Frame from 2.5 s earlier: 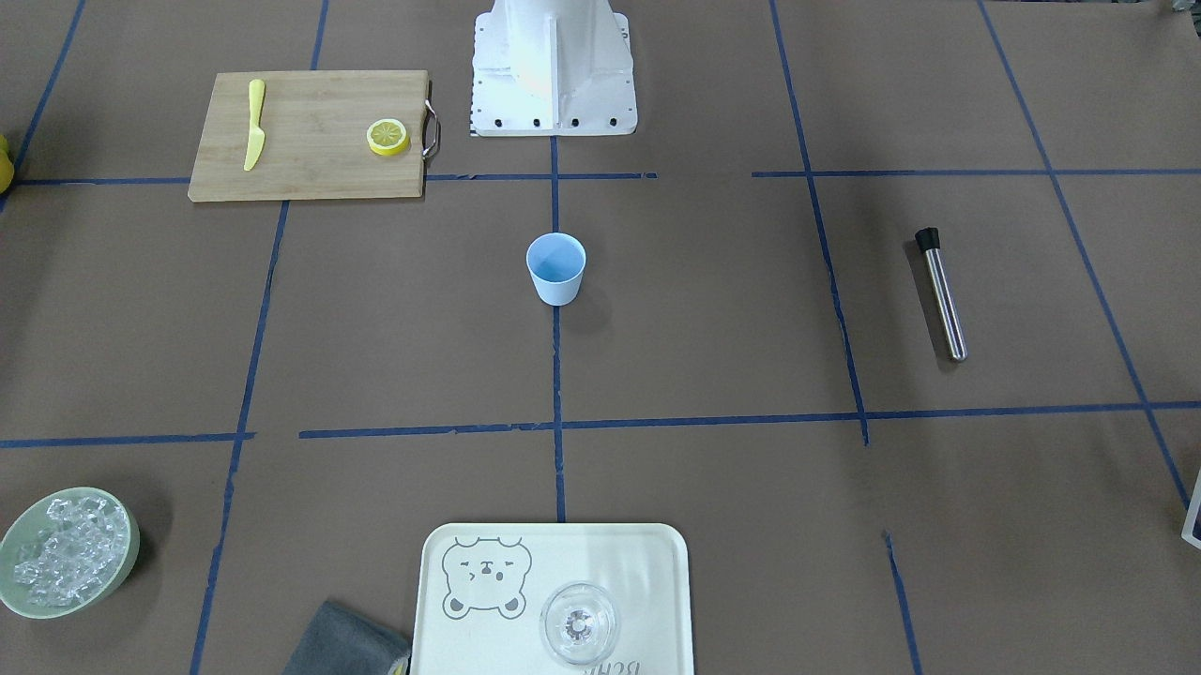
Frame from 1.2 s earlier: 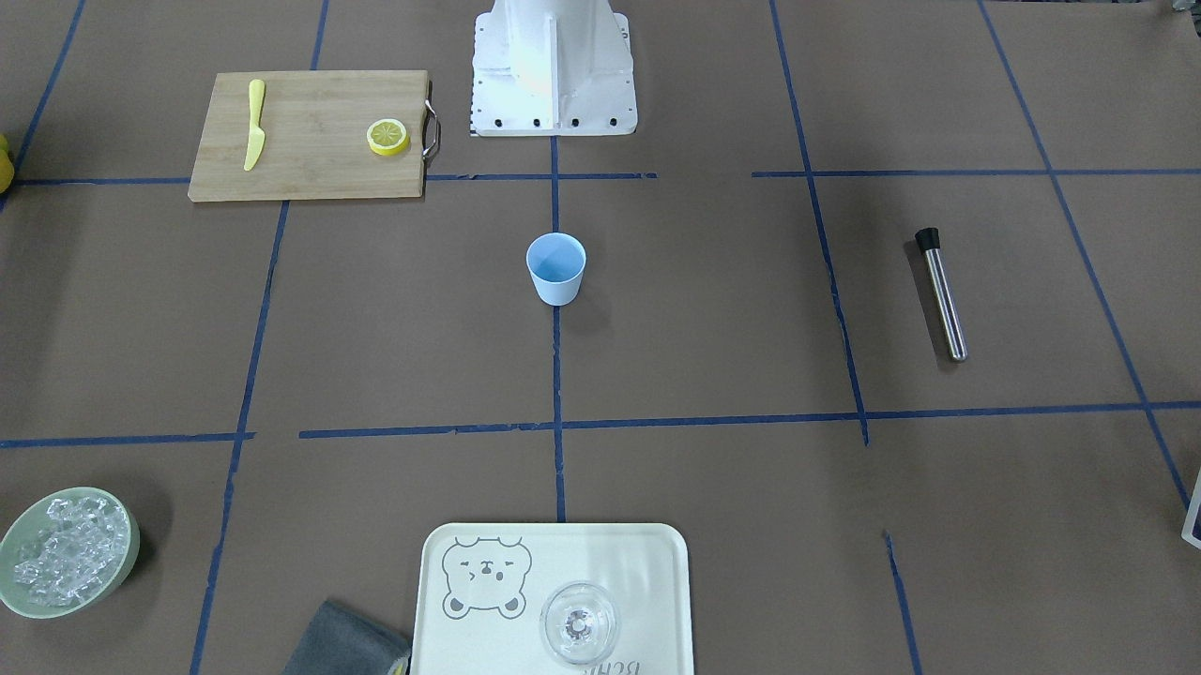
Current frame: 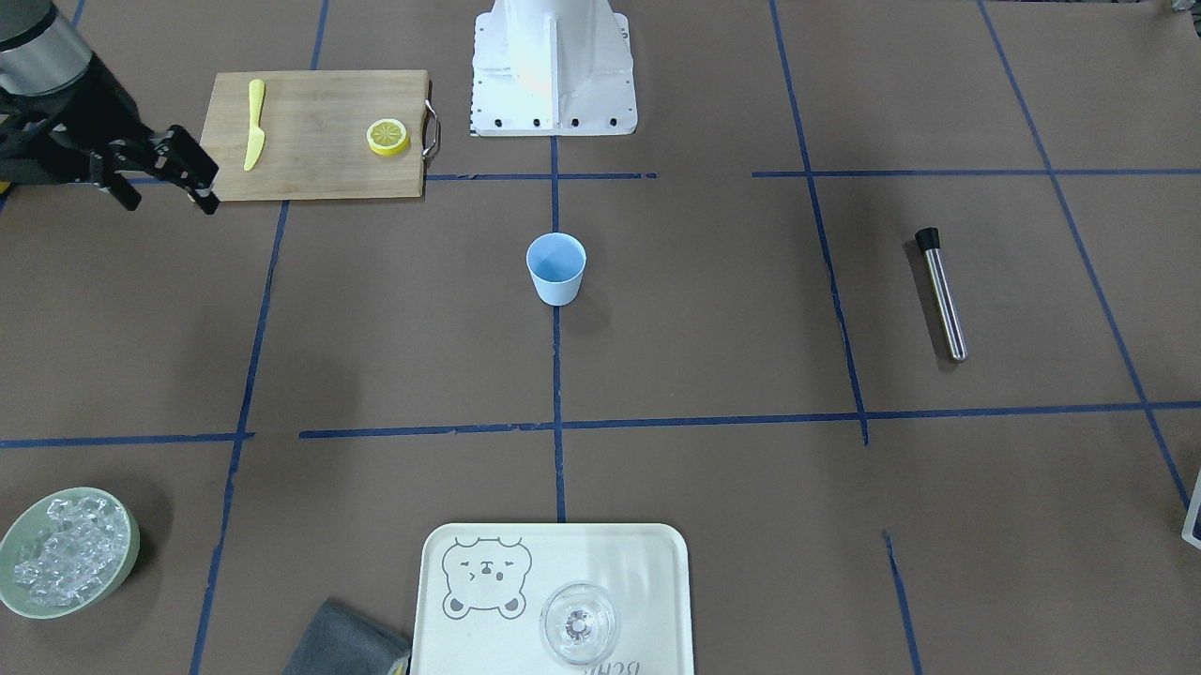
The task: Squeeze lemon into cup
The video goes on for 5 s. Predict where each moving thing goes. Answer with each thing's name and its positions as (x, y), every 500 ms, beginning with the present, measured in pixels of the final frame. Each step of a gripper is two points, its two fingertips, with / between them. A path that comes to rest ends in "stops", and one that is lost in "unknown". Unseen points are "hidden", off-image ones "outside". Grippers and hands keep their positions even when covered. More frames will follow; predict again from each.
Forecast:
robot's right gripper: (221, 200)/(150, 196) (333, 140)/(269, 135) (393, 132)/(333, 128) (417, 138)/(359, 135) (420, 138)/(364, 133) (422, 134)/(366, 129) (421, 132)/(365, 127) (419, 134)/(364, 128) (414, 136)/(373, 132) (411, 136)/(375, 133) (404, 132)/(375, 129)

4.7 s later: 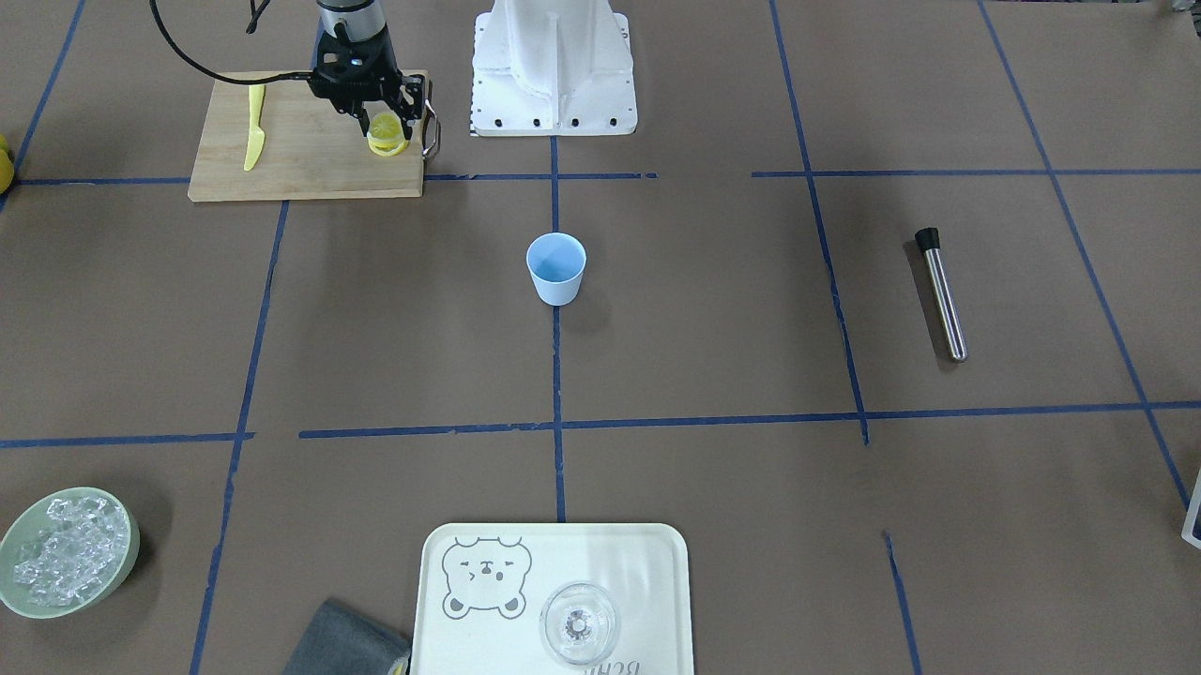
yellow lemon piece: (385, 131) (382, 131) (379, 131) (407, 152) (464, 191) (521, 226) (564, 248) (561, 256) (558, 265) stops
robot's right gripper: (412, 135)/(376, 132) (400, 130)/(372, 128) (401, 133)/(373, 130) (416, 146)/(388, 144) (479, 194)/(449, 189) (540, 237)/(507, 232) (585, 260)/(552, 254) (579, 258)/(546, 251) (574, 257)/(536, 248) (584, 253)/(526, 239) (554, 226)/(487, 211)

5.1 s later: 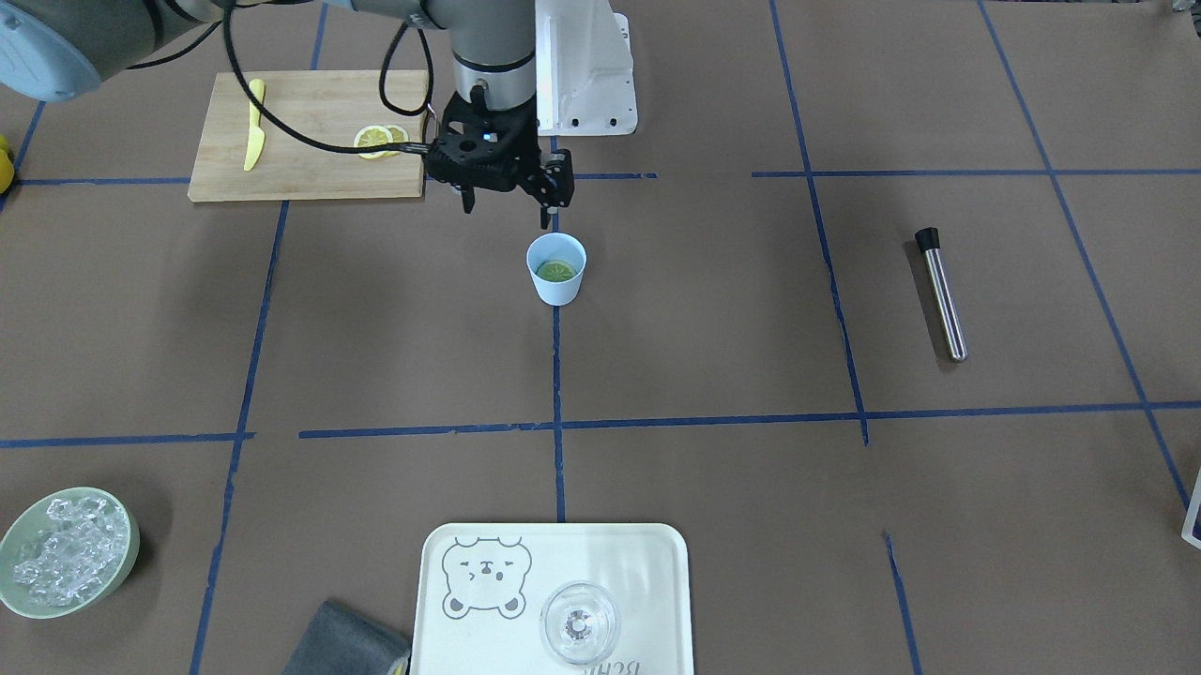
steel muddler with black tip: (940, 292) (940, 292) (940, 292) (940, 292) (940, 292) (940, 292) (942, 288) (946, 283) (964, 301) (995, 363) (924, 374)
robot's left gripper: outside (1151, 284)/(1078, 276) (1033, 288)/(969, 281) (979, 308)/(921, 299) (970, 315)/(913, 307) (978, 315)/(920, 308) (975, 317)/(926, 311) (954, 316)/(937, 314) (970, 303)/(950, 302) (1021, 379)/(996, 379) (930, 380)/(902, 376)
robot's right gripper: (533, 223)/(464, 208) (386, 254)/(305, 245) (210, 289)/(114, 287) (110, 296)/(13, 302) (105, 297)/(11, 305) (107, 295)/(13, 304) (107, 295)/(13, 304) (107, 295)/(12, 304) (100, 295)/(4, 304) (99, 292)/(3, 301) (104, 278)/(10, 286)

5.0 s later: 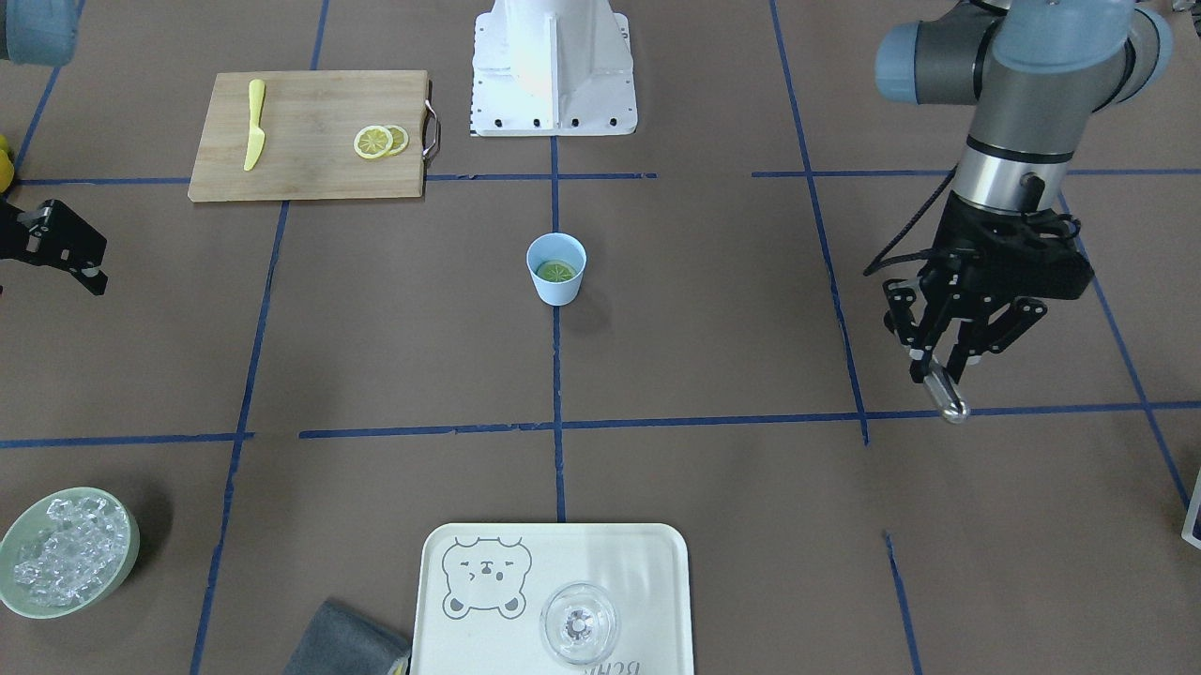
steel muddler with black tip: (936, 379) (806, 330) (680, 280) (610, 218) (579, 198) (570, 202) (564, 210) (555, 218) stops
robot's left gripper: (943, 382)/(916, 379) (803, 342)/(776, 332) (647, 270)/(622, 257) (615, 217)/(588, 202) (593, 198)/(569, 185) (578, 200)/(556, 189) (566, 207)/(544, 197) (563, 219)/(542, 209) (563, 229)/(544, 219) (564, 233)/(545, 223) (559, 211)/(539, 200)
robot's right gripper: (103, 279)/(9, 287) (91, 274)/outside (64, 272)/outside (55, 271)/outside (54, 262)/outside stops

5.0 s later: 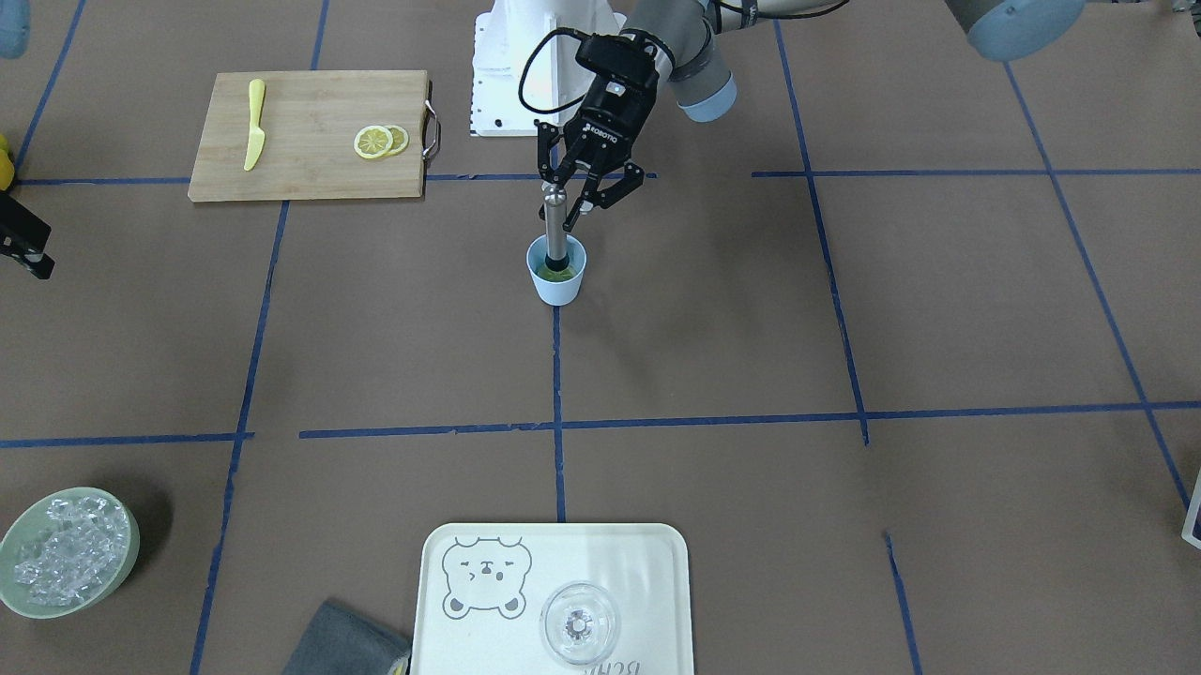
steel muddler with black tip: (555, 229) (550, 184) (592, 207) (665, 242) (763, 281) (830, 284) (876, 264) (893, 259) (907, 278) (911, 293) (914, 306)
robot's left gripper: (560, 216)/(539, 205) (560, 170)/(537, 157) (598, 194)/(575, 179) (674, 277)/(651, 263) (779, 308)/(756, 296) (871, 305)/(847, 297) (883, 273)/(861, 267) (903, 277)/(882, 277) (920, 300)/(900, 302) (924, 321)/(904, 322) (929, 322)/(904, 324)
robot's right gripper: (50, 262)/outside outside outside outside outside outside outside stops

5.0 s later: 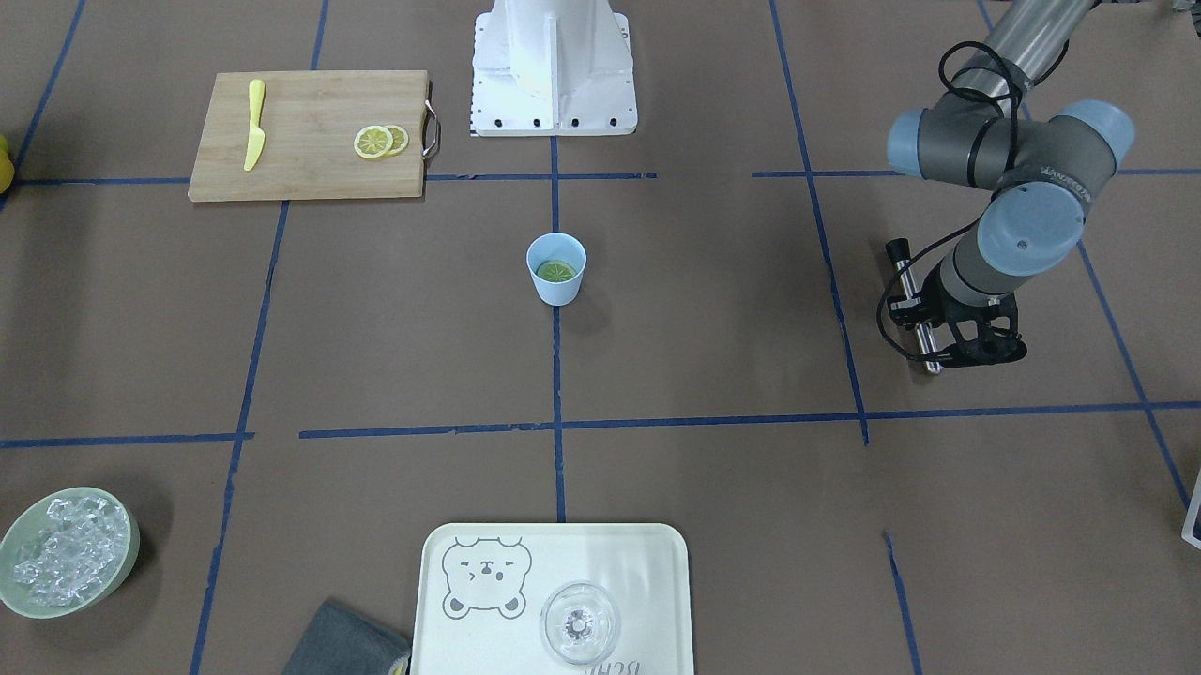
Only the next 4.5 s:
robot's left gripper: (927, 322)/(905, 324) (954, 323)/(893, 328) (1058, 356)/(981, 355) outside/(1180, 313) outside stops

